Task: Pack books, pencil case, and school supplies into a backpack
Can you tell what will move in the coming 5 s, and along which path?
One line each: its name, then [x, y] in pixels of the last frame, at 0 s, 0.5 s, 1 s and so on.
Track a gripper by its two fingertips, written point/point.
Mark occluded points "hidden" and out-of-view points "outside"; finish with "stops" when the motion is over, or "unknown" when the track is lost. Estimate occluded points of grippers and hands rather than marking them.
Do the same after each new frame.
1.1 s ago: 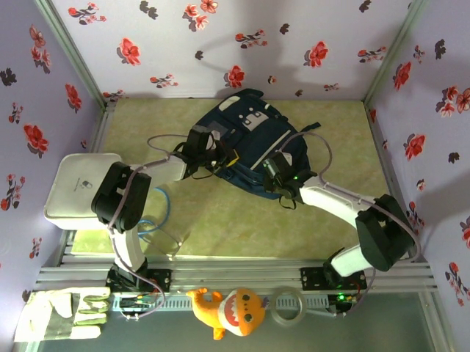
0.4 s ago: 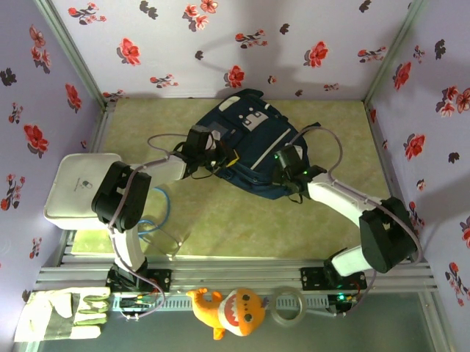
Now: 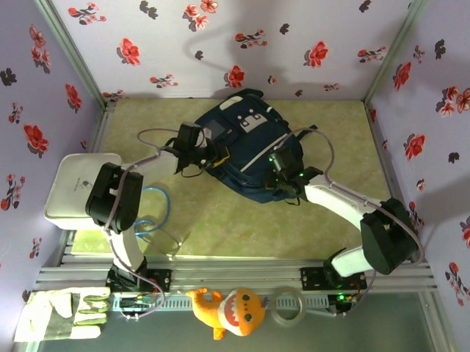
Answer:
navy blue backpack: [250, 146] [229, 145] [227, 145] [227, 145] [227, 147] [224, 149] [221, 151] [226, 153] [235, 155] [242, 157] [242, 157]
left gripper: [226, 157]/[212, 143] [196, 158]/[177, 150] [195, 158]/[177, 150] [196, 160]/[178, 150] [194, 163]/[176, 152] [189, 166]/[173, 153] [187, 168]/[172, 154] [191, 167]/[176, 154] [197, 165]/[184, 152] [198, 163]/[183, 152] [180, 163]/[153, 161]
right gripper: [268, 184]/[279, 166] [223, 181]/[233, 163] [217, 179]/[227, 161] [229, 178]/[240, 160] [246, 177]/[258, 159] [254, 172]/[264, 152] [256, 165]/[266, 144] [263, 162]/[274, 142] [274, 162]/[284, 144] [286, 164]/[298, 148] [303, 168]/[328, 164]

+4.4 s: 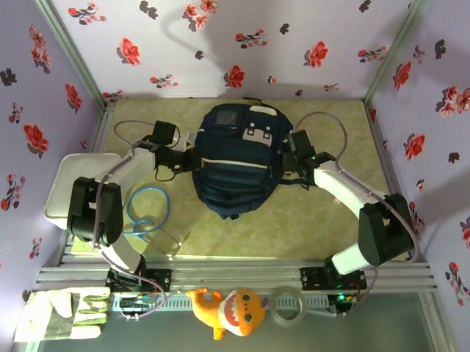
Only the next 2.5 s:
left gripper: [201, 163]/[189, 150] [183, 163]/[159, 159] [165, 163]/[129, 167] [158, 168]/[119, 173] [163, 170]/[122, 169] [164, 167]/[123, 165]
right gripper: [282, 163]/[292, 145] [300, 167]/[322, 161] [317, 172]/[352, 176] [321, 168]/[361, 178] [316, 163]/[356, 171] [314, 161]/[355, 171]

